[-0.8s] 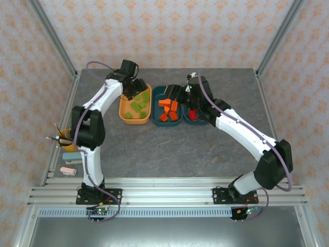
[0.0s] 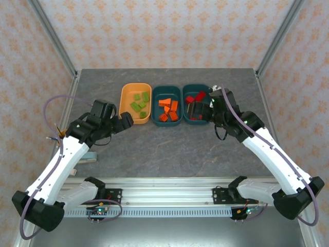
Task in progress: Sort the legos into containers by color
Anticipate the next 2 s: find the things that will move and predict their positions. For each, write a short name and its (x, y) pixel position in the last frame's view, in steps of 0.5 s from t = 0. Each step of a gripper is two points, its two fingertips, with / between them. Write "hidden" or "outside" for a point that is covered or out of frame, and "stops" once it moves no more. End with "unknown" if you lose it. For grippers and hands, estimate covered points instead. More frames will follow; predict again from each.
robot's left gripper: (110, 128)/(129, 120) (94, 131)/(114, 127) (96, 121)/(114, 118) (97, 116)/(115, 113) (96, 118)/(114, 115)
robot's right gripper: (193, 107)/(213, 110) (224, 121)/(244, 128) (231, 120)/(249, 127) (229, 115)/(246, 122) (226, 113)/(243, 119)

